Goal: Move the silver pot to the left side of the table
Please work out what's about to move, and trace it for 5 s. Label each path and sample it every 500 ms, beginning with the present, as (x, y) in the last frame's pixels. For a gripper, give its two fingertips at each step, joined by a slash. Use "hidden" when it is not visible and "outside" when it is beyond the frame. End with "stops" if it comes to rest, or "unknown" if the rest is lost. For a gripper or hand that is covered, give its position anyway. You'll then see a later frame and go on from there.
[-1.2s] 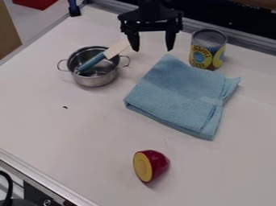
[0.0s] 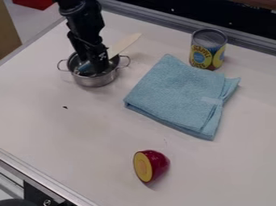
silver pot: (94, 66) (94, 66) (93, 66) (93, 67) (89, 67) (76, 70) (63, 76) (48, 83) (33, 87) (18, 89) (13, 85)
toy knife with blue handle: (109, 53) (109, 53) (109, 53) (108, 54) (102, 53) (84, 55) (68, 60) (53, 66) (37, 69) (18, 70) (13, 67)
black robot gripper: (83, 60)/(101, 73) (86, 70)/(104, 89) (91, 78)/(104, 97) (97, 82)/(103, 93) (98, 83)/(103, 89) (88, 85)/(94, 90) (76, 90)/(83, 94) (65, 95)/(71, 99) (53, 98)/(60, 101) (38, 97)/(45, 99) (35, 92)/(42, 94)

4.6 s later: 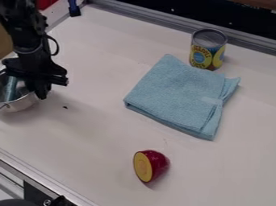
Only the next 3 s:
silver pot: (16, 90) (13, 84) (9, 81) (13, 88) (17, 92) stops
toy knife with blue handle: (15, 71) (12, 66) (7, 63) (12, 70) (16, 75) stops
black robot gripper: (36, 97)/(43, 99) (35, 90)/(41, 92) (31, 87)/(38, 89) (36, 94)/(42, 96) (37, 96)/(52, 98) (33, 87)/(63, 88) (55, 77)/(89, 80)

